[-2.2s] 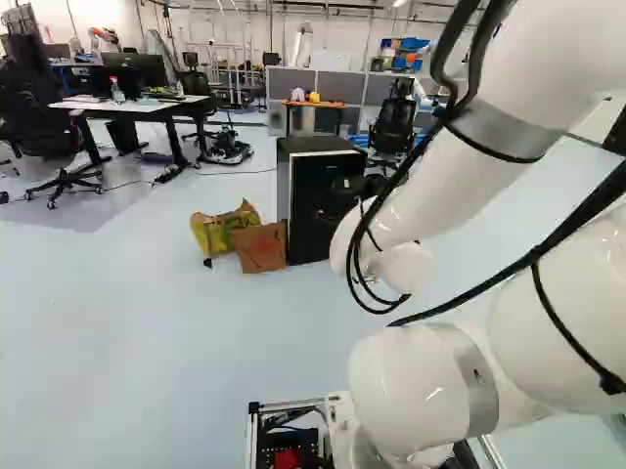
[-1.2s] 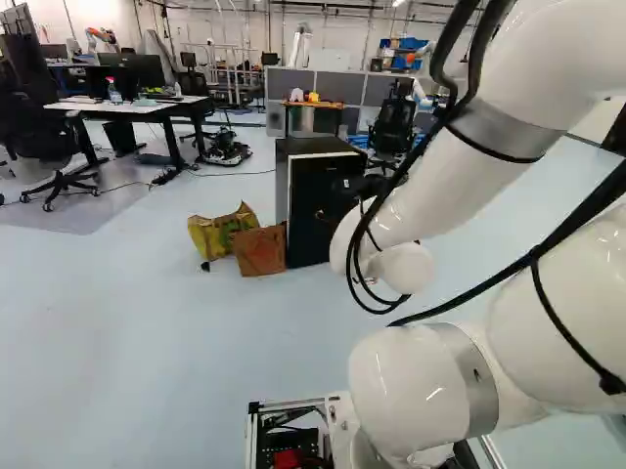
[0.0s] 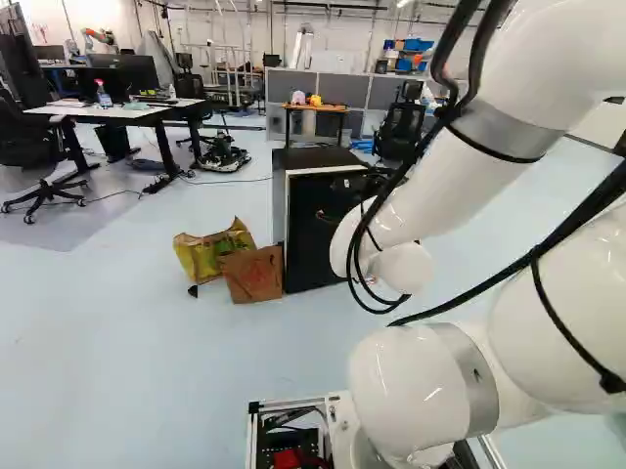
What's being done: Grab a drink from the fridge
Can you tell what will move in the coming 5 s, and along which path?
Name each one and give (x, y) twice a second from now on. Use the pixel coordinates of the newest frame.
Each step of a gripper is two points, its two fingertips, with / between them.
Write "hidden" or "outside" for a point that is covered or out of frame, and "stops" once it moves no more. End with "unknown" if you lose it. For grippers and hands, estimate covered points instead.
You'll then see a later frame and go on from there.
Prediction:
black mini fridge door: (328, 231) (331, 238) (331, 244) (333, 247) (335, 249) (335, 252) stops
robot's right gripper: (321, 212)/(363, 212) (321, 212)/(363, 212) (321, 212)/(363, 212) (321, 212)/(363, 212) (321, 212)/(363, 212) (321, 212)/(363, 212) (321, 212)/(363, 212) (319, 211)/(362, 213) (316, 211)/(358, 215) (314, 211)/(356, 220) (305, 212)/(347, 221)

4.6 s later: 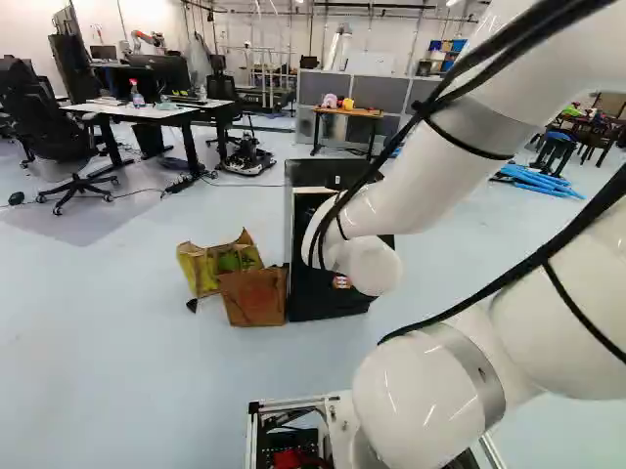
robot's right gripper: (313, 211)/(356, 221) (301, 212)/(344, 221) (286, 208)/(330, 214) (276, 203)/(320, 208) (276, 199)/(319, 205) (282, 201)/(324, 206) (285, 206)/(325, 211) (287, 210)/(325, 216) (287, 209)/(324, 216) (283, 206)/(319, 214) (283, 203)/(318, 211)

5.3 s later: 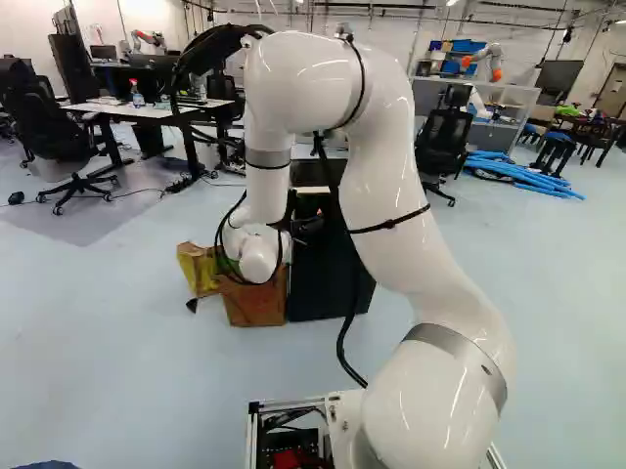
robot's right gripper: (284, 201)/(318, 211) (286, 199)/(320, 209) (289, 198)/(321, 209) (291, 198)/(323, 210) (293, 198)/(325, 211) (294, 197)/(325, 210) (296, 197)/(326, 211) (300, 198)/(330, 214) (301, 201)/(331, 217) (299, 206)/(330, 222) (302, 207)/(333, 224)

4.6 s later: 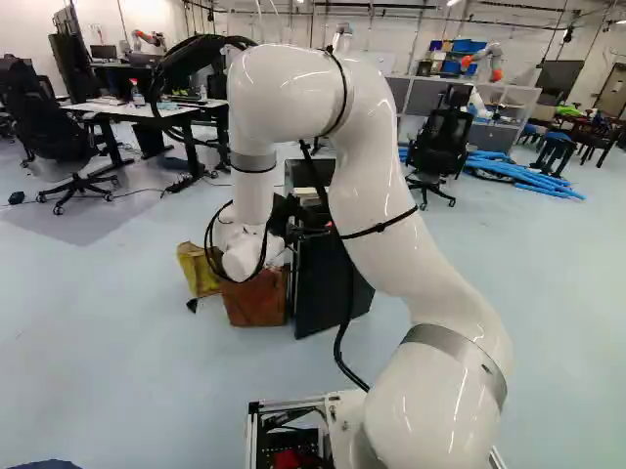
black mini fridge door: (342, 267) (342, 267) (342, 267) (343, 268) (345, 271) (348, 276) (352, 280) (357, 285) (361, 288) (364, 290) (367, 291)
robot's right gripper: (298, 207)/(330, 223) (303, 207)/(334, 224) (307, 208)/(337, 227) (311, 211)/(341, 230) (319, 214)/(347, 236) (327, 219)/(353, 244) (335, 226)/(359, 254) (344, 233)/(365, 264) (352, 239)/(370, 274) (357, 240)/(371, 277) (368, 240)/(378, 278)

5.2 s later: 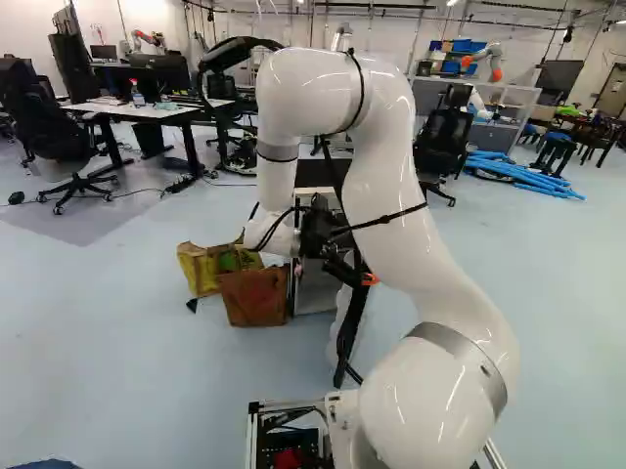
black mini fridge door: (368, 292) (377, 294) (384, 295) (393, 296) (403, 295) (415, 293) (427, 287) (432, 284) stops
robot's right gripper: (372, 241)/(381, 278) (385, 244)/(388, 282) (397, 243)/(396, 281) (411, 248)/(402, 284) (425, 249)/(410, 283) (440, 247)/(422, 279) (455, 238)/(439, 270) (463, 230)/(450, 263) (453, 221)/(455, 255) (436, 210)/(453, 242) (420, 199)/(446, 226)

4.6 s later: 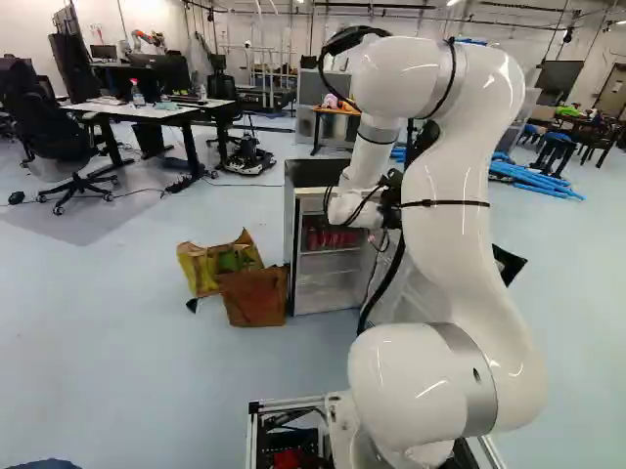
robot's right gripper: (433, 208)/(453, 239) (416, 196)/(444, 223) (399, 186)/(430, 207) (383, 182)/(418, 199) (367, 183)/(405, 194) (350, 193)/(389, 200) (334, 218)/(372, 221) (327, 234)/(364, 235) (325, 242)/(361, 243) (323, 248)/(358, 249) (321, 252)/(355, 252)

